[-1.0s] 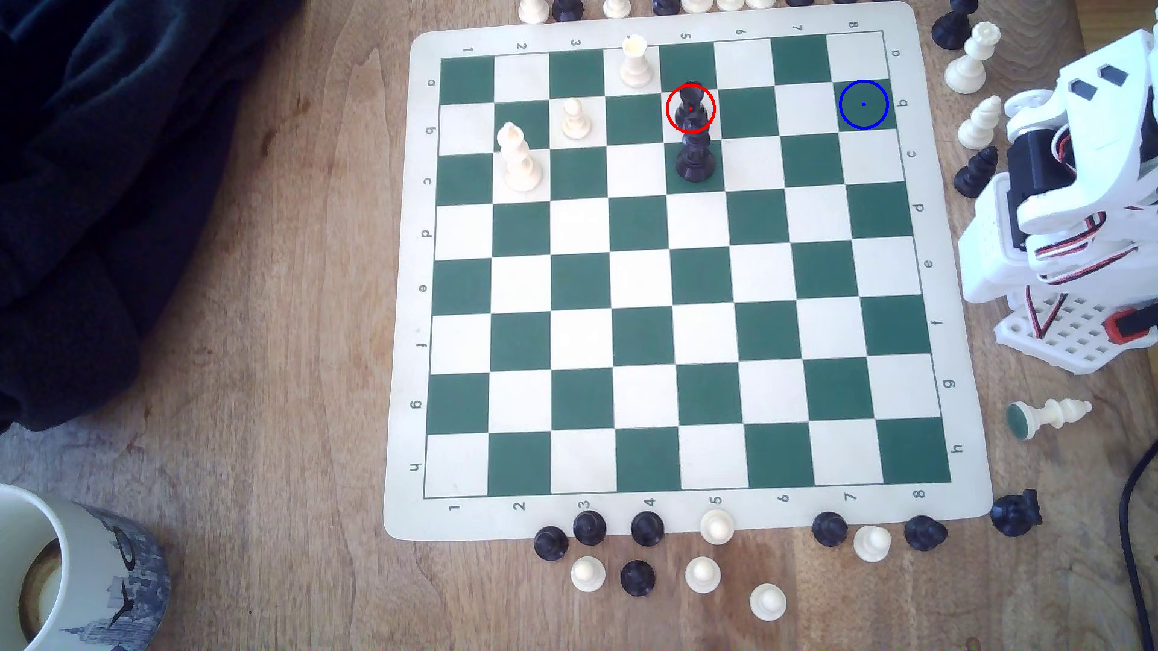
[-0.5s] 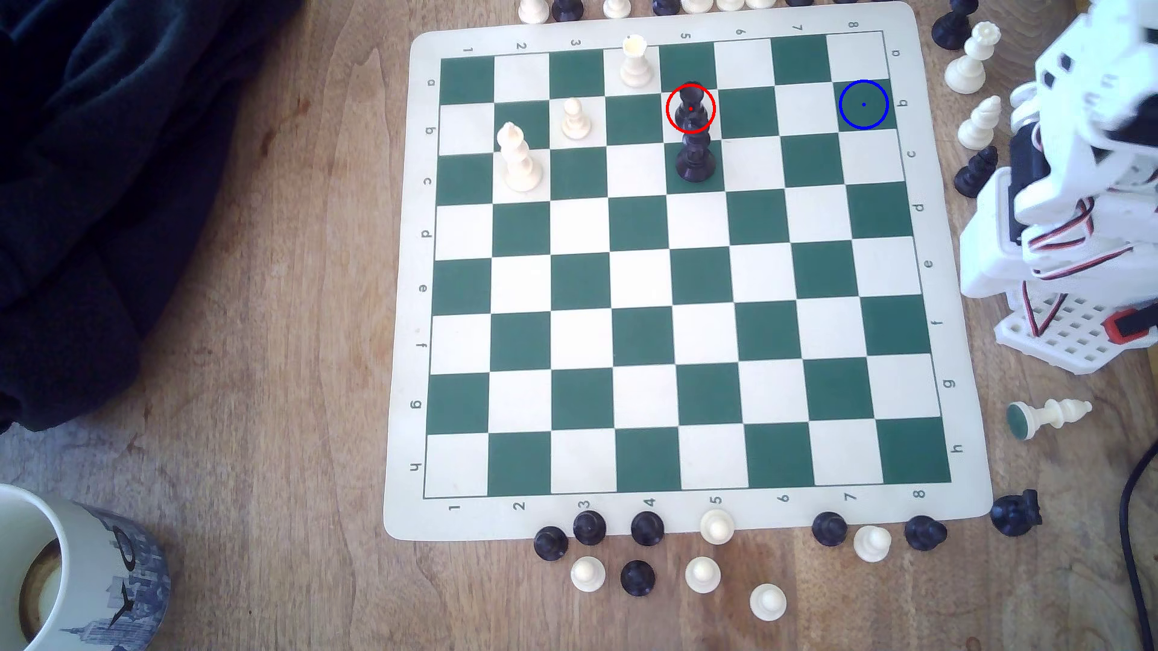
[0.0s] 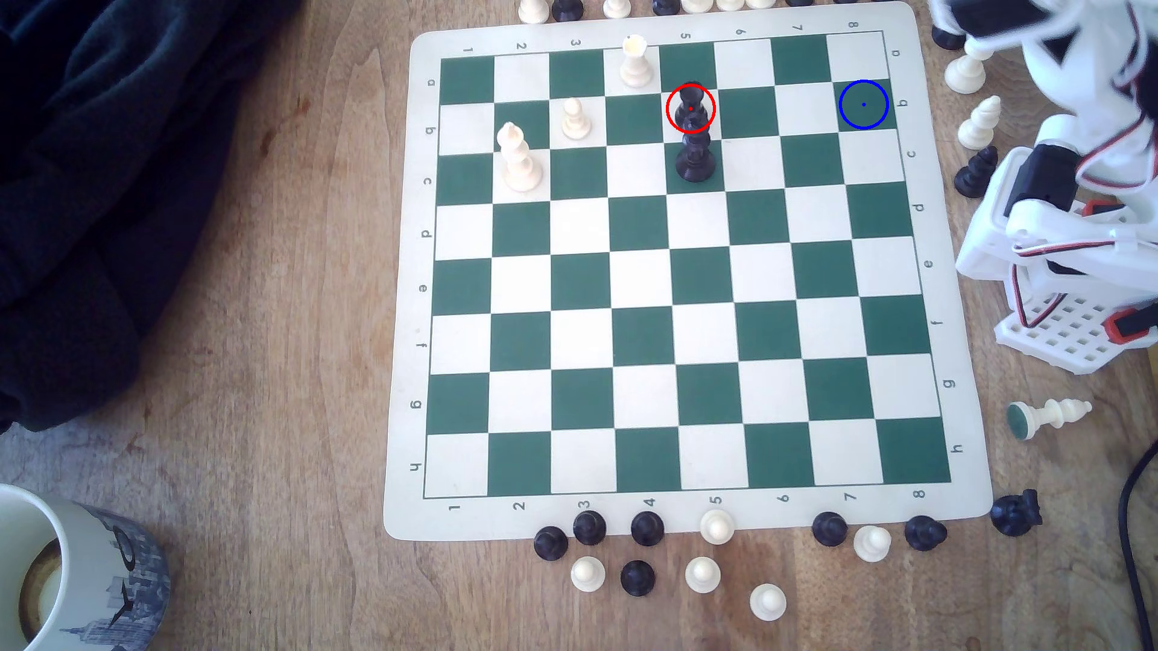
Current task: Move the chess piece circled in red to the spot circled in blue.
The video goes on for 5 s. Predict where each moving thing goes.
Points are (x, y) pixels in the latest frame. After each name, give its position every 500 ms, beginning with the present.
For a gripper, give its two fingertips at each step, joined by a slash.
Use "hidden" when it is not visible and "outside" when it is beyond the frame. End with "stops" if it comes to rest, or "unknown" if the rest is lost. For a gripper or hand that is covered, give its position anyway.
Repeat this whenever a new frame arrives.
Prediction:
black rook: (689, 110) (689, 110) (689, 110) (689, 110) (689, 110) (689, 110) (689, 110) (726, 81) (763, 52) (800, 24) (825, 52)
gripper: outside outside (687, 8)/outside (698, 64)/(725, 44) (686, 85)/(711, 66) (693, 107)/(718, 88) (683, 112)/(703, 96) (681, 115)/(689, 108) (701, 67)/(710, 59) (793, 28)/(803, 22) (847, 72)/(857, 67)

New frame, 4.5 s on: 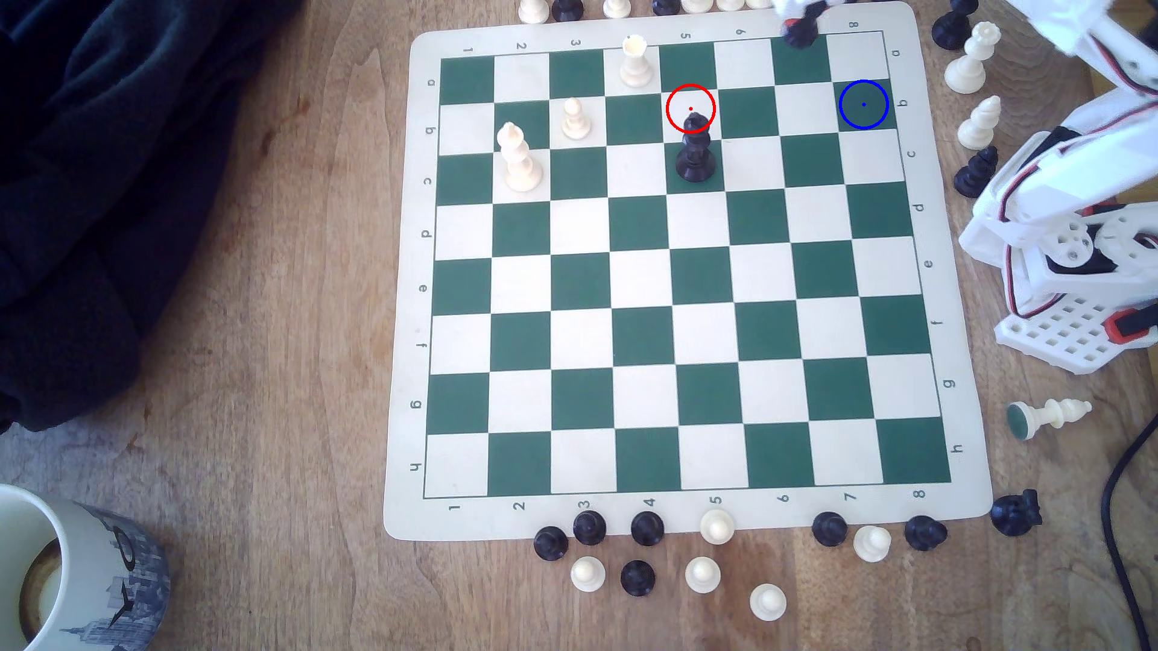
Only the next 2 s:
black rook: (800, 24) (825, 52) (850, 81) (865, 98) (865, 98)
gripper: (793, 28)/(803, 22) (847, 72)/(857, 67) (852, 88)/(862, 84) (852, 93)/(862, 88) (869, 95)/(910, 79)

